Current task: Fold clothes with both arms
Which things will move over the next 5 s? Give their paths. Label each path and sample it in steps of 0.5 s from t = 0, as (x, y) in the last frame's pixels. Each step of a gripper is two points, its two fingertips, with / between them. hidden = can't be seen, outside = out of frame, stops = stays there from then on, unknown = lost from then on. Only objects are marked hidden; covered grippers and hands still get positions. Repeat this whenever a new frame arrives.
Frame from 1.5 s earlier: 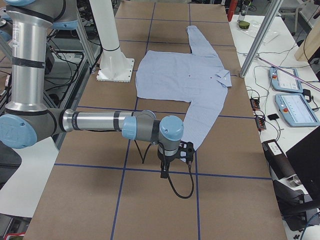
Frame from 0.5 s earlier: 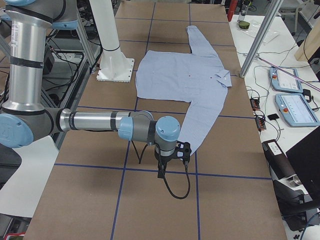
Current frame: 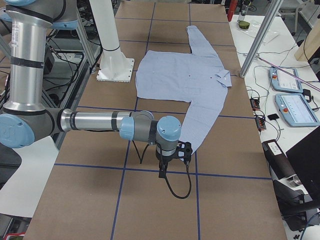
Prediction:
robot's right gripper: (164, 156)/(162, 174) (171, 151)/(170, 168) (175, 148)/(174, 165) (175, 146)/(174, 161) (177, 146)/(176, 161) (178, 146)/(177, 159) (177, 147)/(176, 158) (176, 147)/(175, 157) (175, 148)/(175, 156) (175, 151)/(175, 152) (177, 148)/(177, 148)

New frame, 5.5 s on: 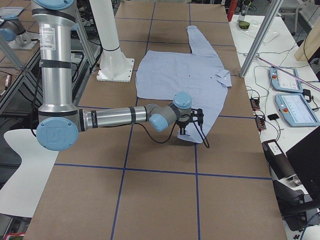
robot's left gripper: outside outside outside outside outside outside outside (188, 0)/(186, 4) (186, 13)/(187, 17) (188, 18)/(189, 22) (190, 20)/(192, 24)
robot's right gripper: (183, 130)/(183, 130) (192, 88)/(192, 88) (195, 62)/(195, 62) (203, 49)/(203, 49) (200, 54)/(200, 54) (199, 54)/(199, 54) (197, 48)/(198, 54) (193, 45)/(194, 53) (190, 56)/(191, 64) (189, 62)/(190, 71) (188, 63)/(190, 72)

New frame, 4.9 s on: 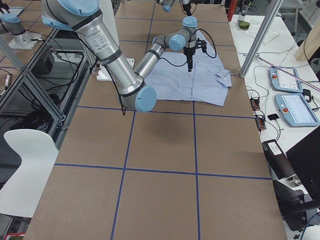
robot's left gripper: (190, 19)/(191, 23) (192, 23)/(193, 26) (192, 25)/(193, 27) (191, 27)/(191, 29) (190, 28)/(191, 29) (190, 27)/(191, 28) (190, 27)/(191, 28) (191, 27)/(191, 27) (192, 25)/(192, 25) (195, 22)/(195, 22) (198, 27)/(198, 27)
robot's right gripper: (188, 63)/(190, 72) (188, 63)/(190, 72) (188, 63)/(189, 72) (188, 63)/(189, 72) (188, 63)/(189, 72) (188, 63)/(189, 72) (187, 63)/(188, 72) (187, 63)/(188, 72) (187, 63)/(188, 72) (185, 70)/(187, 79) (181, 79)/(183, 89)

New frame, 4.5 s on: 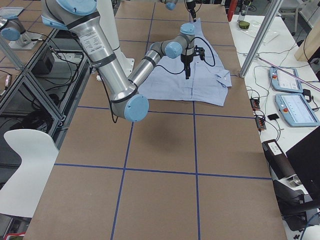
robot's left gripper: (195, 22)/(195, 22) (198, 27)/(198, 28) (195, 43)/(195, 43) (197, 49)/(197, 50) (194, 54)/(194, 54) (197, 59)/(197, 59) (191, 69)/(191, 69) (184, 76)/(184, 76) (179, 76)/(181, 78) (179, 69)/(182, 71) (178, 54)/(180, 57)
robot's right gripper: (185, 70)/(187, 79) (181, 79)/(183, 89) (179, 88)/(182, 99) (178, 93)/(181, 104) (178, 94)/(180, 105) (178, 95)/(180, 105) (178, 95)/(181, 106) (178, 96)/(181, 106) (178, 96)/(181, 106) (178, 93)/(180, 104) (169, 89)/(169, 100)

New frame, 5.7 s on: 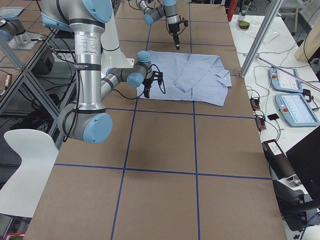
robot's right gripper: (149, 88)/(147, 98) (141, 90)/(139, 99) (139, 91)/(137, 100) (138, 93)/(136, 100) (137, 94)/(136, 100) (137, 95)/(136, 99) (137, 95)/(137, 97) (137, 95)/(137, 96) (139, 94)/(138, 97) (140, 95)/(140, 98) (141, 96)/(140, 99)

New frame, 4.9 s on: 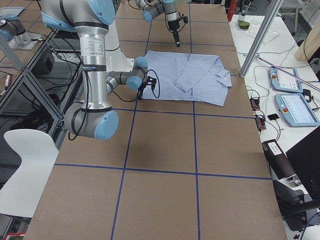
robot's left gripper: (177, 45)/(178, 47) (178, 45)/(179, 47) (178, 45)/(179, 47) (173, 41)/(174, 44) (163, 45)/(164, 49) (158, 47)/(158, 52) (156, 49)/(156, 54) stops
robot's right gripper: (141, 96)/(140, 99) (141, 95)/(140, 98) (141, 95)/(141, 96) (143, 93)/(143, 93) (146, 89)/(146, 89) (147, 88)/(147, 88) (148, 87)/(148, 87) (149, 88)/(149, 88) stops

